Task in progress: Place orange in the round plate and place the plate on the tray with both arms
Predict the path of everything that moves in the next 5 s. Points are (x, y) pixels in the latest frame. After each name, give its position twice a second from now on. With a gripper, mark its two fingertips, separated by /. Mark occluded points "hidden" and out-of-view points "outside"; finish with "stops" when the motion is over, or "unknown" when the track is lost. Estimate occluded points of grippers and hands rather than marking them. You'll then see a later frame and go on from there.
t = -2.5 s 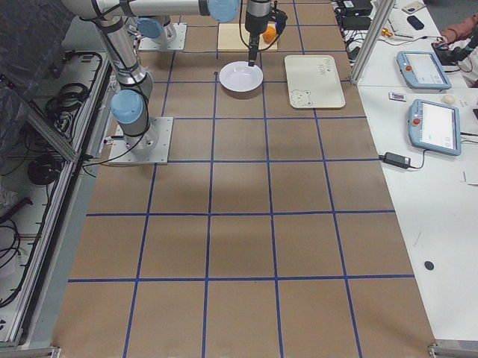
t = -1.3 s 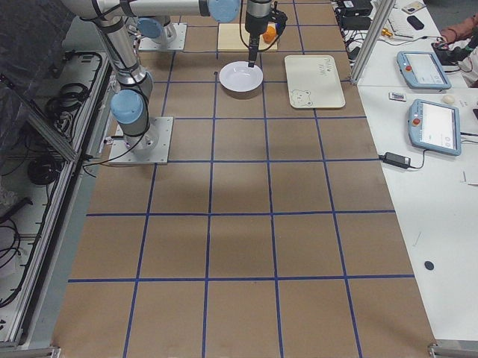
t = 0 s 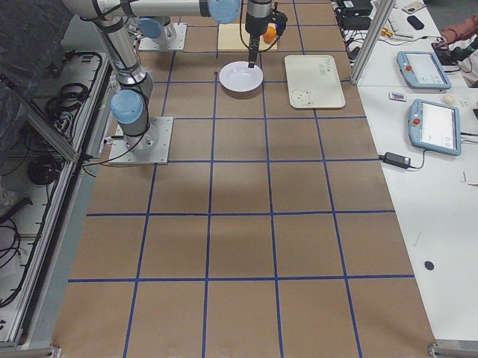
orange: (270, 34) (270, 34) (270, 34) (270, 34) (269, 32) (265, 35) (251, 51) (237, 67) (235, 74) (237, 77) (238, 78)
left gripper: (251, 68)/(252, 64) (251, 68)/(252, 65) (251, 69)/(252, 65) (251, 69)/(252, 65) (251, 69)/(252, 65) (251, 70)/(252, 66) (251, 72)/(251, 68) (250, 74)/(251, 70) (250, 76)/(251, 72) (250, 78)/(250, 73) (252, 80)/(253, 76)
right gripper: outside outside (277, 27)/(271, 23) (274, 36)/(268, 31) (273, 35)/(266, 31) (269, 38)/(262, 33) (255, 54)/(250, 48) (241, 70)/(237, 63) (240, 73)/(236, 65) (244, 71)/(241, 62) outside

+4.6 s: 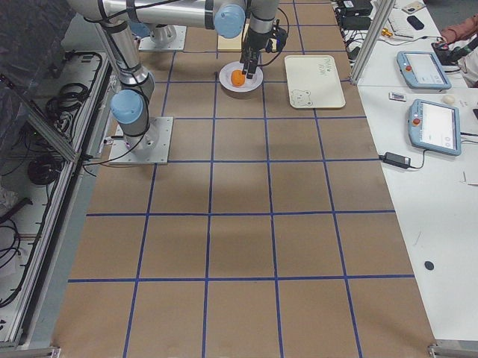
left gripper: (249, 78)/(250, 74) (253, 81)/(254, 76) (257, 92)/(259, 88) (257, 97)/(258, 92) (255, 99)/(256, 93) (253, 101)/(253, 93) (252, 98)/(251, 91) (251, 96)/(250, 90) (250, 94)/(249, 89) stops

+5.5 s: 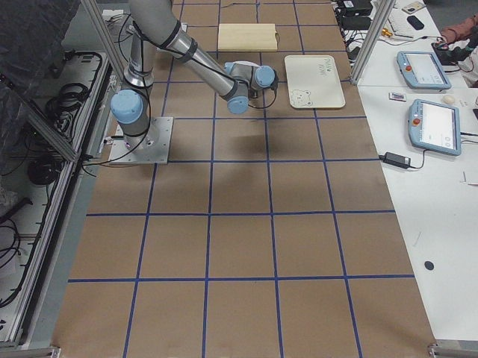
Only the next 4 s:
orange: hidden hidden hidden (295, 59) (308, 65) (312, 68) hidden hidden (305, 75)
white round plate: (242, 75) (259, 67) (278, 64) (298, 62) (309, 69) (312, 73) (310, 76) stops
left gripper: (251, 91)/(250, 88) (263, 83)/(262, 80) (282, 80)/(282, 77) (303, 79)/(302, 75) (312, 85)/(311, 82) (314, 90)/(313, 87) (316, 97)/(315, 90) (308, 92)/(308, 86) (299, 85)/(301, 81)

